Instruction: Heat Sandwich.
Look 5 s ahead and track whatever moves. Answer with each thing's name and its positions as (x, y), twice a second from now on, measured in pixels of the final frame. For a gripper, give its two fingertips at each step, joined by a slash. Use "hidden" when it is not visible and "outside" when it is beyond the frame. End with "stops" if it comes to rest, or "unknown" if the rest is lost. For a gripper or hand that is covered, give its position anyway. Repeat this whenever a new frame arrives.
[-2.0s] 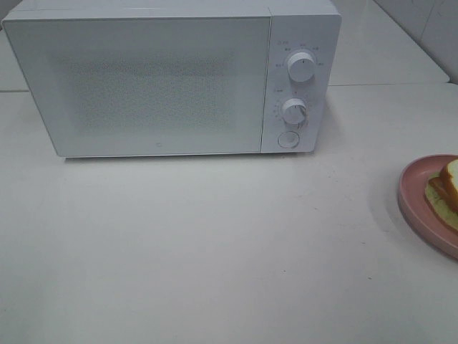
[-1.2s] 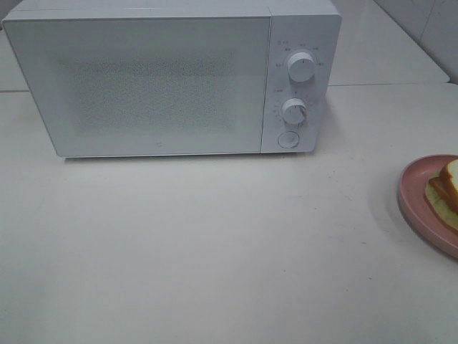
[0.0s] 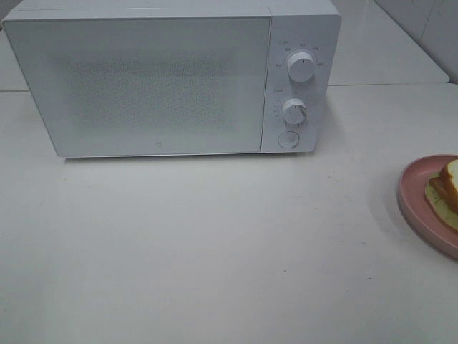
black robot gripper: outside outside outside outside outside outside outside (321, 100)/(326, 94) (297, 133)/(301, 128) (290, 148)/(294, 144) (285, 154)/(288, 152)

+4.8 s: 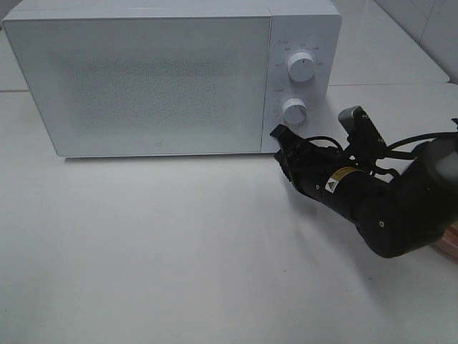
white microwave door: (149, 87) (149, 87) (149, 87) (149, 87) (149, 87) (149, 87) (149, 87) (146, 93) (121, 129) (86, 153) (80, 156)
black robot gripper: (283, 153)/(286, 150) (288, 154)/(290, 155) (289, 148)/(291, 152) (286, 141)/(289, 144) stops

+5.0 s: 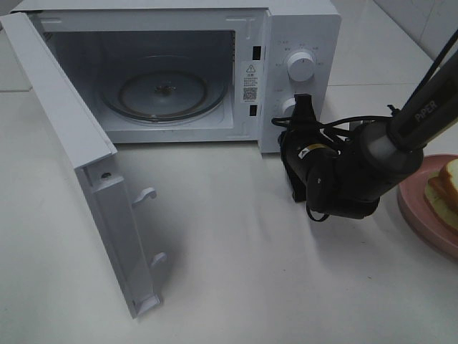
black robot gripper: (286, 138)/(288, 141) (286, 133)/(288, 138) (306, 131)/(308, 135) (321, 133)/(324, 137) (326, 143)/(329, 147) (365, 122)/(370, 123) (381, 114)/(414, 104) (369, 127)/(453, 101) (374, 144)/(453, 129) (378, 161)/(452, 157) (377, 184)/(445, 183)

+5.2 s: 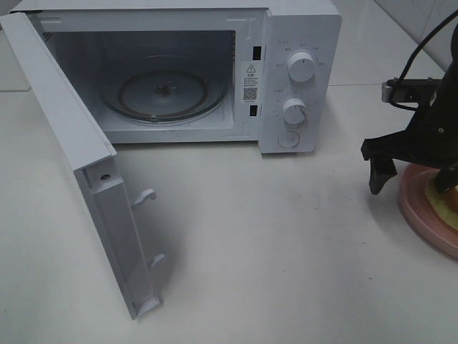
black robot gripper: (374, 194)/(439, 193) (374, 206)/(430, 203) (378, 210)/(423, 206) (379, 216)/(422, 213) (392, 216)/(417, 214) (399, 215)/(411, 211) (404, 216)/(415, 211) (413, 221)/(424, 213) (411, 220)/(421, 211) (436, 214)/(441, 206) (456, 210)/(457, 204)

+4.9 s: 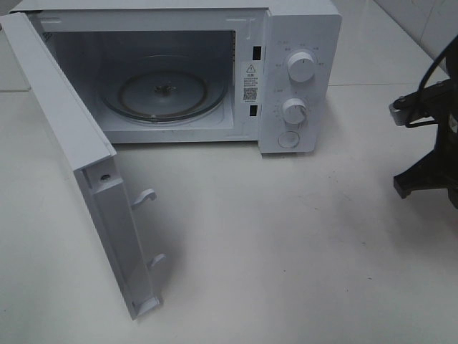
pink plate with sandwich: hidden hidden (444, 183) (383, 175) (322, 168) (269, 174) (226, 169) (192, 153) (173, 126) (155, 98) (150, 87)
black robot gripper: (456, 209)/(457, 203) (457, 215)/(457, 209) (431, 216)/(432, 205) (389, 210)/(389, 198) (347, 204)/(346, 191) (308, 212)/(307, 198) (267, 204)/(266, 190) (230, 181)/(229, 169) (208, 148)/(206, 136) (186, 119)/(185, 107) (176, 109)/(175, 98)

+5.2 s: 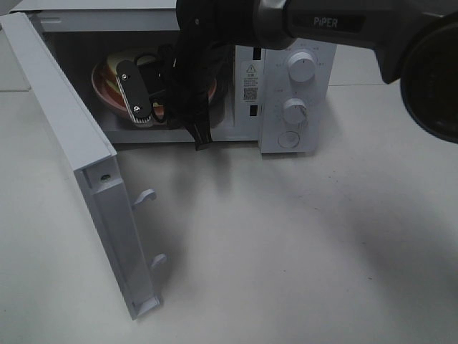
pink plate with sandwich: (153, 86) (158, 86) (162, 80) (164, 86) (165, 90) stops
black robot gripper: (177, 108)/(175, 97) (180, 109)/(178, 98) (180, 105)/(179, 95) (180, 113)/(179, 98) (179, 121)/(178, 100) (177, 135)/(179, 102) (195, 145)/(198, 110) (241, 158)/(246, 123) (312, 157)/(319, 122) (376, 143)/(386, 107) outside

